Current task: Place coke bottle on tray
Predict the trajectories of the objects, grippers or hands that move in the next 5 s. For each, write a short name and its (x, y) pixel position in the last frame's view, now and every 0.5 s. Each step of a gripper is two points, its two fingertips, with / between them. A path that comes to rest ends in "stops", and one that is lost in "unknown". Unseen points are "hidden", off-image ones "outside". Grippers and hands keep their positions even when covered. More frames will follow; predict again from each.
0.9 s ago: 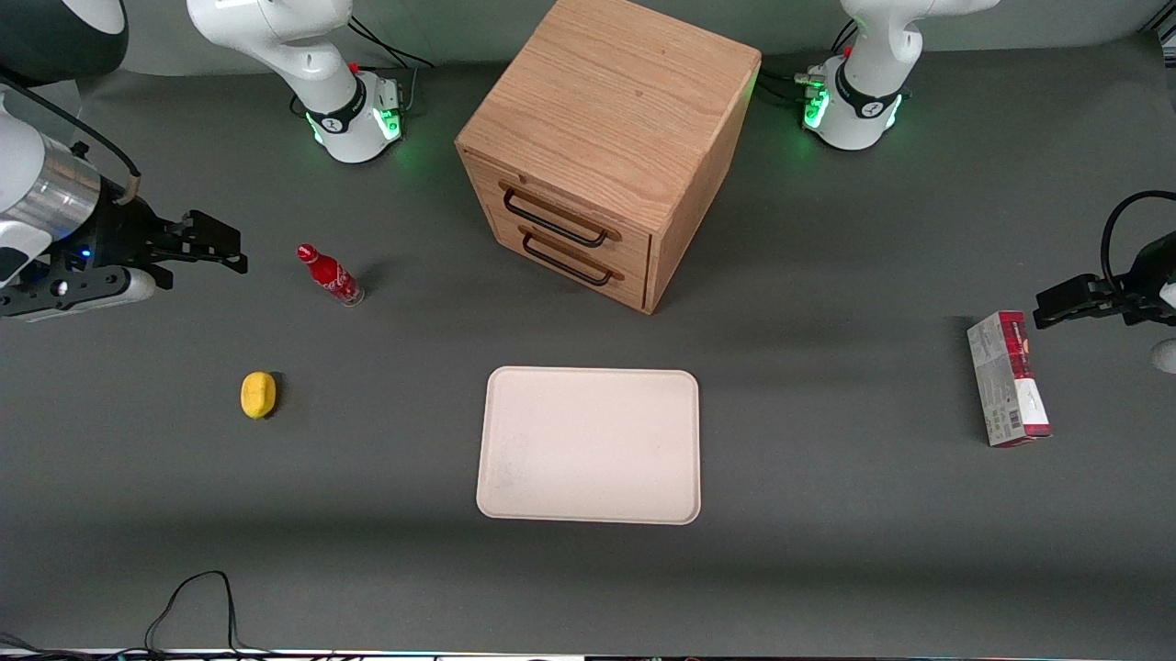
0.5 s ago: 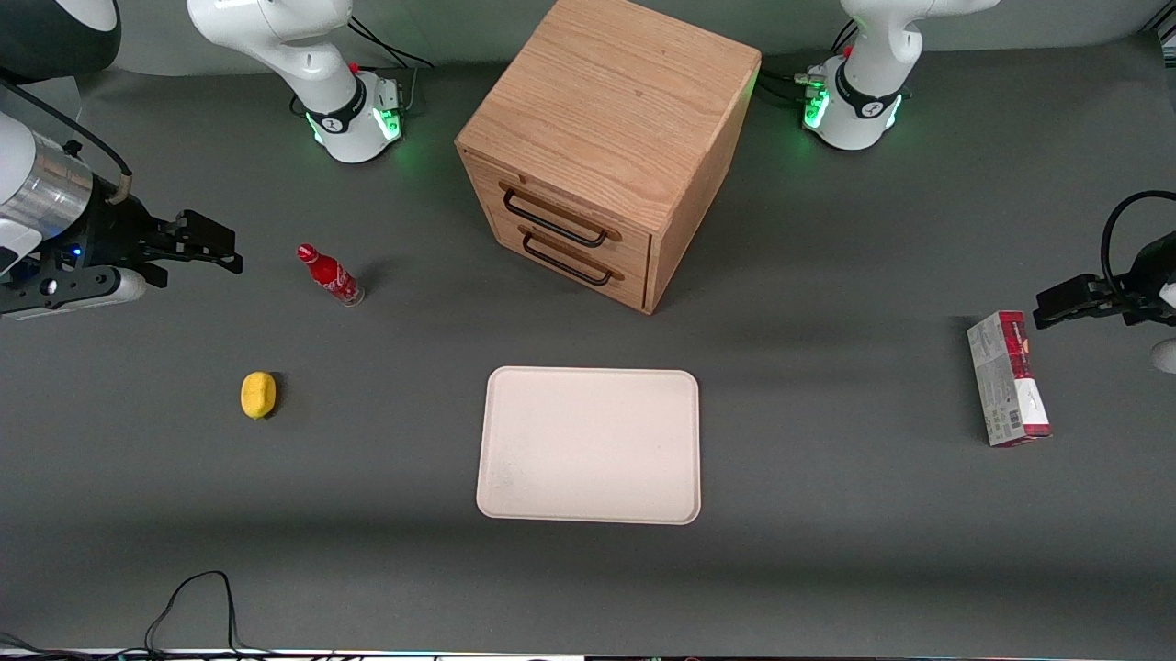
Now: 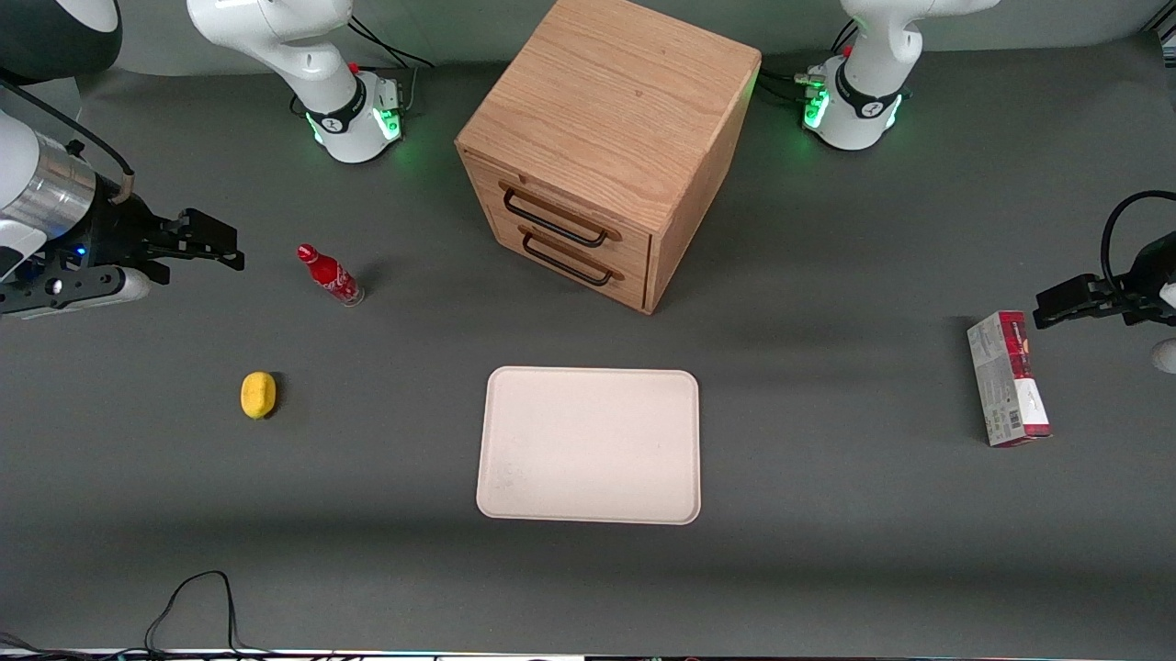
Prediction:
gripper: (172, 276)/(240, 264) (177, 280)/(245, 267) (181, 266)/(247, 254) (186, 182)/(249, 170) (204, 174)/(264, 163) (260, 230)/(311, 221) (273, 251)/(321, 242) (281, 260)/(328, 251) (291, 262)/(328, 255) (304, 262)/(320, 259) (292, 261)/(308, 258)

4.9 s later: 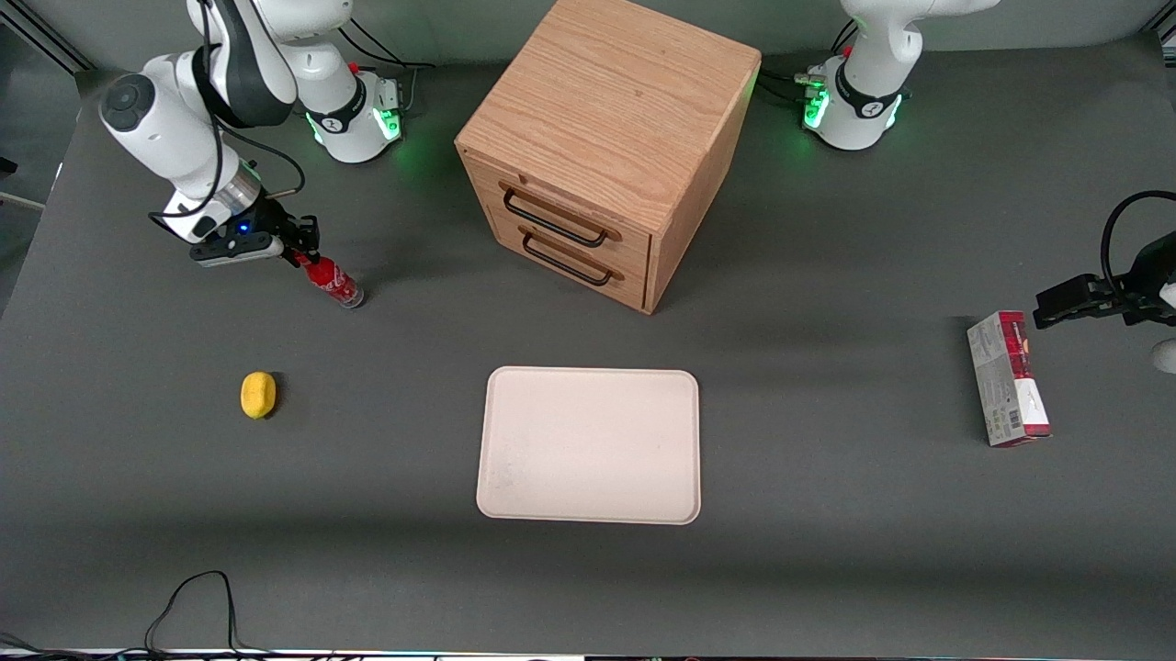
red coke bottle: (329, 279) (282, 257) (338, 308) (400, 364) (441, 404) (463, 429) (485, 453) (496, 466) stops
gripper: (300, 263)/(316, 260) (246, 242)/(264, 239) (195, 253)/(218, 249) (312, 344)/(335, 343) (445, 421)/(465, 423) (475, 456)/(494, 460) (472, 461)/(496, 465) (453, 460)/(509, 468) (434, 444)/(492, 451) (266, 333)/(330, 327) (184, 256)/(248, 245)

